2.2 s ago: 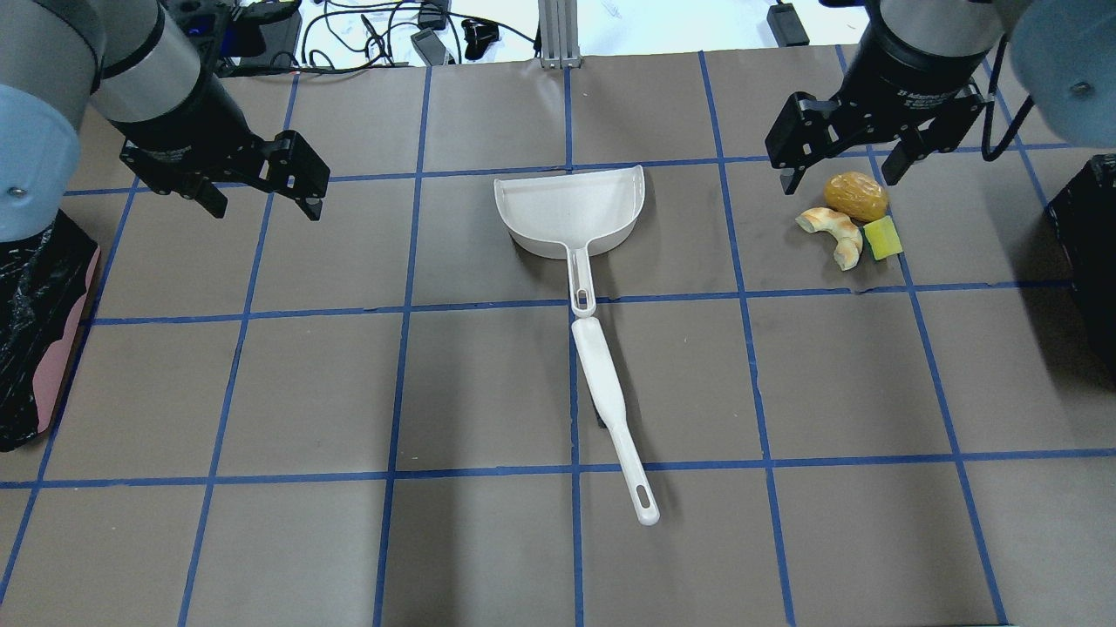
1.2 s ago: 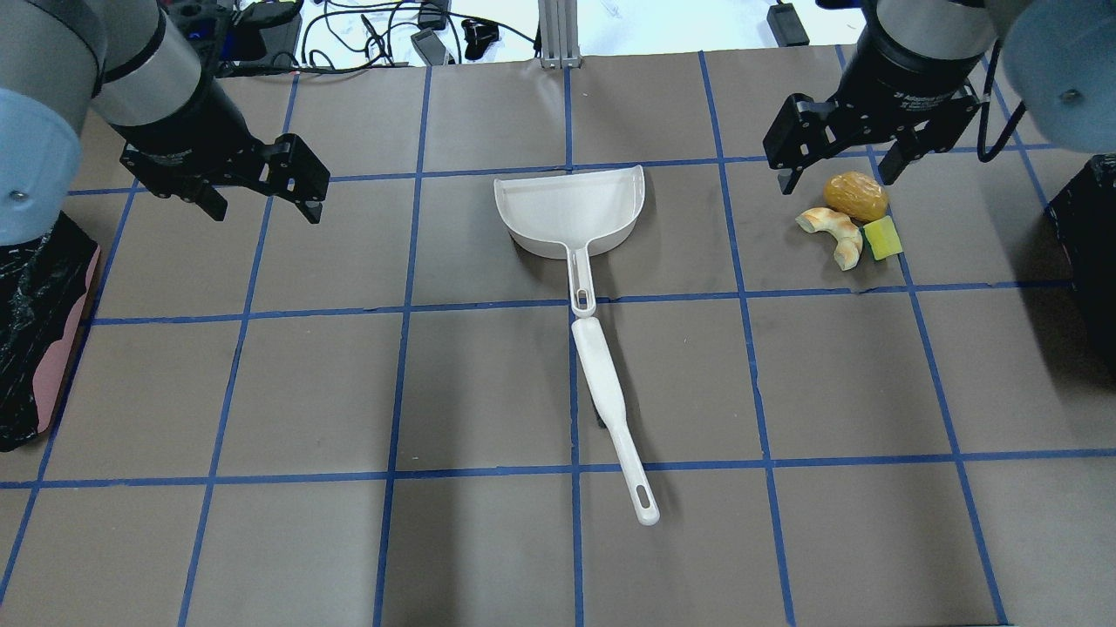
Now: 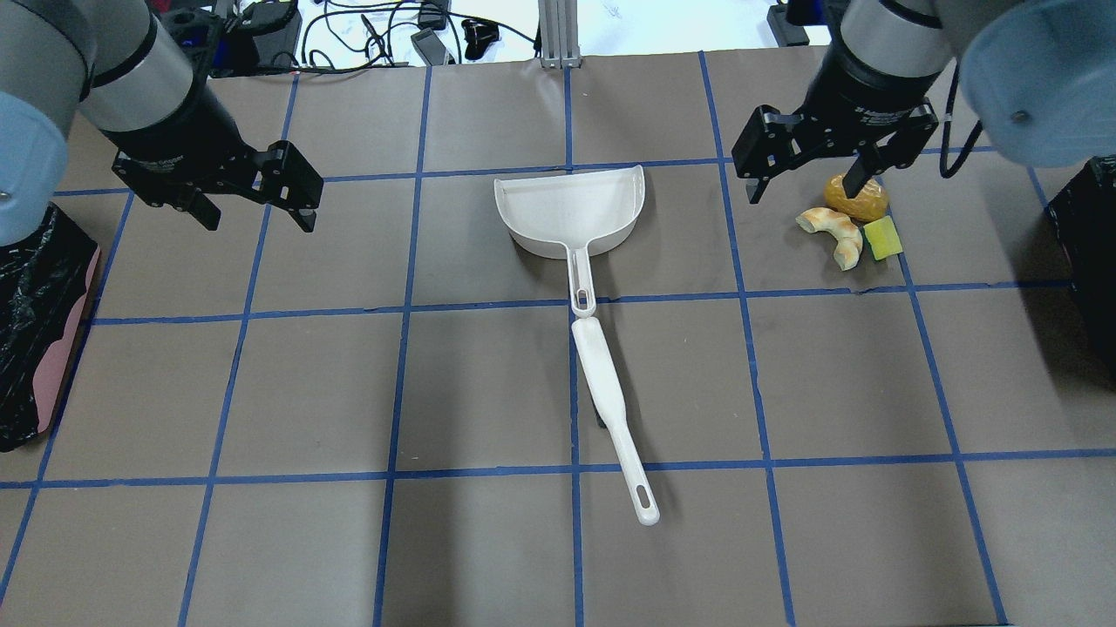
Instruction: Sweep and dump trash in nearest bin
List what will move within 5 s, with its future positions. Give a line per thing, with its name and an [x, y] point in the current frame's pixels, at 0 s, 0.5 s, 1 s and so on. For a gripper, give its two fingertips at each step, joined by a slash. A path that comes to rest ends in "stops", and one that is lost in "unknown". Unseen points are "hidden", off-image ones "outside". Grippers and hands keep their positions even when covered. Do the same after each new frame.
white dustpan: [570, 223] [570, 223] [570, 223] [570, 223] [570, 223] [570, 223] [570, 223] [570, 223] [570, 223] [578, 198] [586, 172]
robot's left gripper: [219, 223]/[308, 224] [244, 252]/[329, 253] [323, 323]/[406, 325] [379, 389]/[461, 391] [426, 429]/[507, 425] [460, 447]/[540, 444] [500, 460]/[578, 455] [518, 467]/[595, 461] [536, 475]/[611, 463] [560, 479]/[633, 462] [578, 475]/[649, 455]
robot's right gripper: [748, 200]/[836, 198] [627, 192]/[703, 190] [561, 200]/[627, 196] [542, 242]/[604, 233] [555, 274]/[614, 262] [555, 288]/[612, 276] [557, 299]/[609, 287] [554, 305]/[604, 295] [557, 306]/[600, 298] [570, 309]/[594, 305] [587, 268]/[611, 265]

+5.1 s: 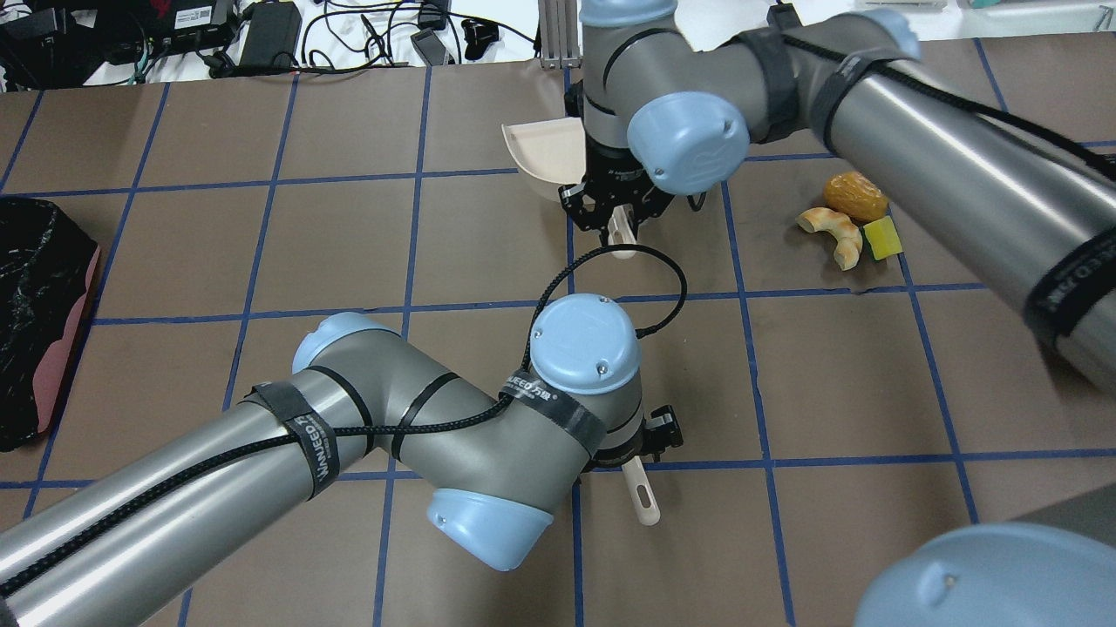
white dustpan: [588, 165] [693, 110] [815, 104] [920, 121] [1003, 148] [1017, 179] [1000, 209] [991, 212] [980, 212] [969, 212] [958, 212]
white hand brush: [612, 415] [613, 415] [616, 415] [618, 411] [615, 376] [620, 296] [663, 232] [735, 228] [766, 220] [792, 216] [809, 216]
robot's left gripper: [579, 475]/[650, 455] [589, 488]/[655, 466] [603, 506]/[665, 486] [627, 495]/[654, 486] [626, 470]/[647, 464] [633, 369]/[653, 361] [679, 316]/[699, 309] [731, 316]/[752, 313] [765, 306]/[785, 305] [779, 292]/[799, 289] [797, 294]/[816, 290]
robot's right gripper: [605, 247]/[630, 243] [758, 185]/[781, 175] [936, 172]/[952, 156] [1065, 172]/[1072, 152] outside outside outside outside outside [1109, 218]/[1103, 198] [1096, 220]/[1090, 200]

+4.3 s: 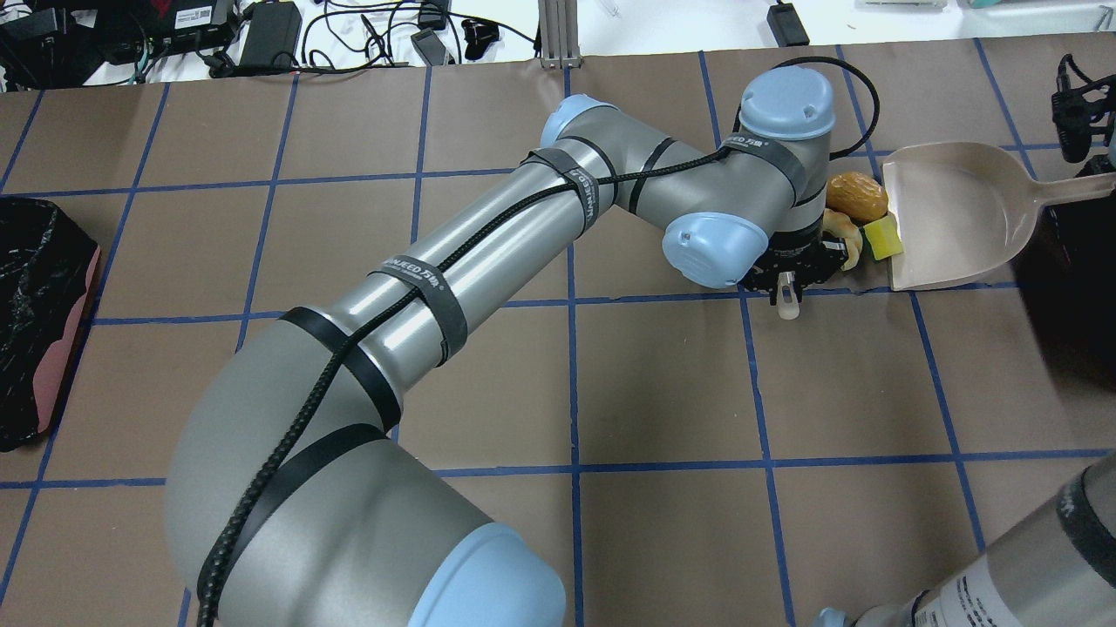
white dustpan: [973, 212] [962, 212] [952, 213] [948, 213] [945, 214] [943, 214] [939, 214] [933, 215] stops
white hand brush: [785, 216] [802, 216] [820, 217] [859, 227] [897, 238] [924, 239] [870, 230] [821, 247] [807, 277] [851, 291] [896, 272]
round orange-brown bun: [854, 195] [854, 194] [854, 193] hidden hidden [896, 178] [900, 179] [898, 180] [893, 181] hidden hidden
yellow-green sponge: [882, 239] [878, 237] [874, 235] hidden hidden hidden [912, 239] [908, 240] [903, 242] hidden hidden
robot's left gripper: [773, 298]/[793, 296] [790, 289]/[810, 285] [816, 301]/[835, 297] [862, 302]/[883, 297] [919, 309]/[941, 303] [970, 313]/[995, 306] [897, 310]/[919, 304] [820, 334]/[840, 327] [842, 357]/[861, 348] [885, 358]/[904, 348] [940, 331]/[959, 320]
robot's right gripper: outside/[1112, 199] [1100, 219]/[1095, 199] [1089, 222]/[1084, 202] [1085, 225]/[1079, 205] [1081, 228]/[1076, 208] [1079, 228]/[1074, 208] [1075, 229]/[1070, 209] [1065, 231]/[1060, 212] stops

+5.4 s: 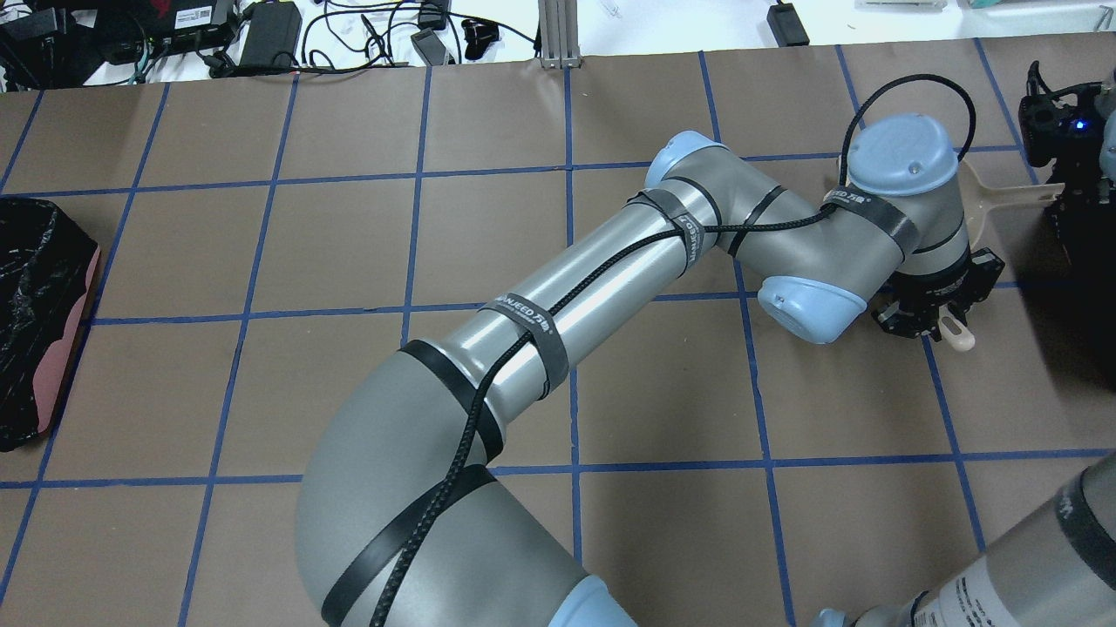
white dustpan: [928, 211] [930, 201] [936, 187] [987, 127] [1064, 87] [1103, 103] [1111, 118] hidden hidden hidden hidden
white hand brush: [898, 268] [781, 192] [656, 144] [587, 244] [565, 339] [572, 374] [574, 393] [580, 404] stops
round orange-brown bun: hidden hidden [898, 143] [969, 90] [1071, 56] hidden hidden hidden hidden hidden hidden
pale croissant: hidden hidden [892, 217] [943, 162] [1032, 126] hidden hidden hidden hidden hidden hidden
yellow-green sponge: hidden hidden [946, 219] [998, 170] [1051, 134] hidden hidden hidden hidden hidden hidden
robot's left gripper: [932, 333]/[953, 322] [830, 292]/[850, 282] [659, 250]/[680, 245] [567, 347]/[589, 345] [544, 434]/[566, 432] [559, 464]/[581, 463] [548, 474]/[569, 475] [547, 476]/[571, 477] [540, 465]/[579, 467] [514, 361]/[590, 361] [381, 248]/[459, 252]
robot's right gripper: [1056, 229]/[1052, 209] [1062, 224]/[1058, 203] [1058, 228]/[1056, 208] [1104, 196]/[1104, 174] outside outside outside outside outside outside outside

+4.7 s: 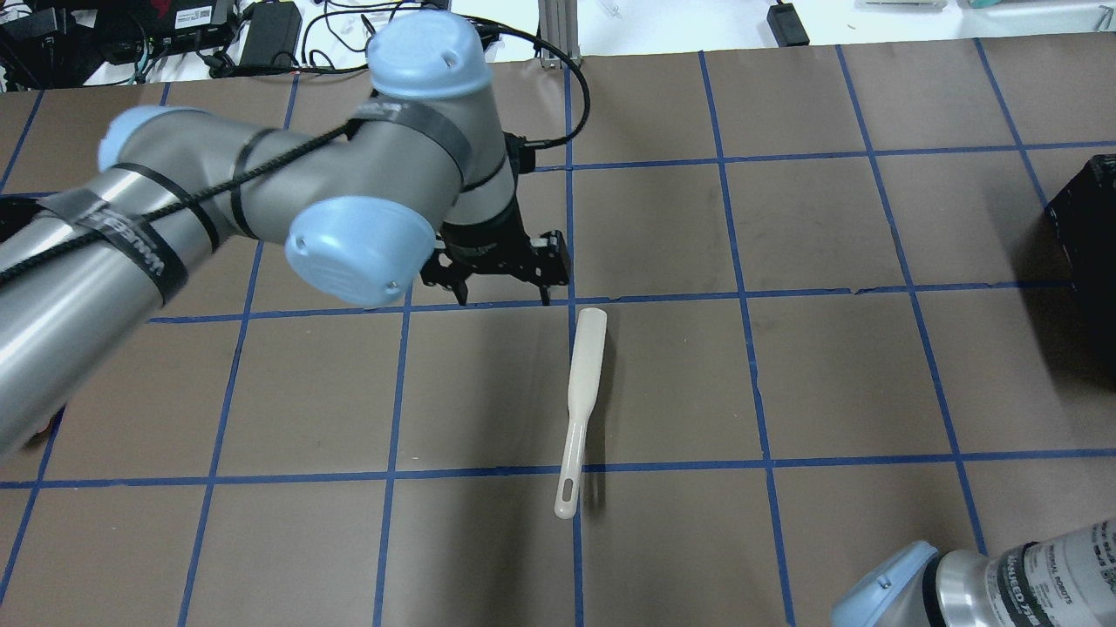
white dustpan: hidden hidden hidden hidden hidden hidden hidden [1014, 42] [867, 19] [731, 46] [624, 110]
robot's left gripper: [467, 303]/[544, 303] [334, 234]/[413, 237] [265, 220]/[351, 222] [242, 230]/[330, 231] [242, 236]/[330, 237] [241, 228]/[330, 228] [231, 221]/[320, 222] [232, 223]/[319, 227] stops
robot's right gripper: outside outside outside outside outside outside outside outside [990, 59]/[1005, 38] [800, 126]/[821, 114] [650, 187]/[674, 184]

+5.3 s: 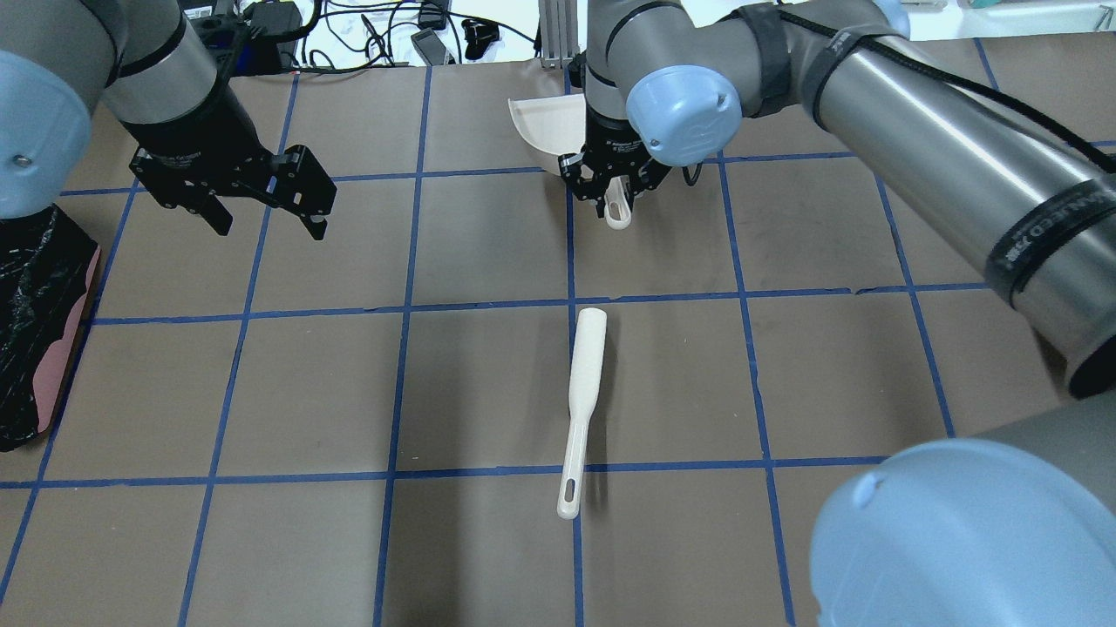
white dustpan: [588, 141] [580, 199] [581, 214] stops
robot's right gripper: [601, 218]/[625, 216] [580, 274]/[604, 271] [584, 288]/[607, 286] [584, 292]/[608, 289] [583, 292]/[607, 290] [579, 292]/[604, 290] [573, 292]/[611, 288] [568, 286]/[616, 281] [609, 244]/[664, 235] [750, 178]/[821, 165] [828, 158]/[915, 142]

